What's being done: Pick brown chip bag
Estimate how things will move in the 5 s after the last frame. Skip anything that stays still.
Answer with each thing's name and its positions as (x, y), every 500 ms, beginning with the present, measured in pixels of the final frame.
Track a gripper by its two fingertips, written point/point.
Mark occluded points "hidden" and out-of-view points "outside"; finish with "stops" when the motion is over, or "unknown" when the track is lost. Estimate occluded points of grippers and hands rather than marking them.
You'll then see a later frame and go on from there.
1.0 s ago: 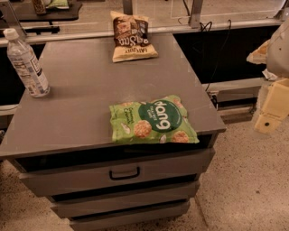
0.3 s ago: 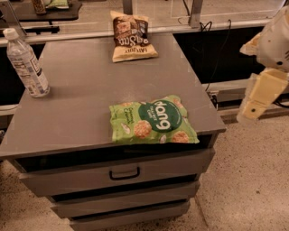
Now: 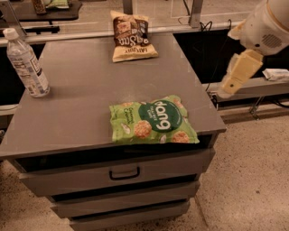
robot gripper: (222, 95)/(228, 34) (207, 77)/(221, 20) (202, 71)/(219, 16) (184, 62)/(205, 14) (156, 46)/(183, 9) (132, 38)/(161, 11) (119, 41)/(148, 17) (115, 49)/(143, 25) (118, 53)/(145, 29) (126, 46)/(144, 29) (134, 35)/(140, 30)

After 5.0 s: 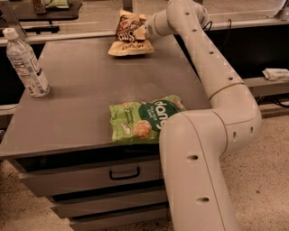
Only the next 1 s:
brown chip bag: (133, 35) (132, 33) (132, 26)
robot gripper: (134, 35)/(140, 30) (135, 27)/(138, 25) (135, 19)/(138, 18)

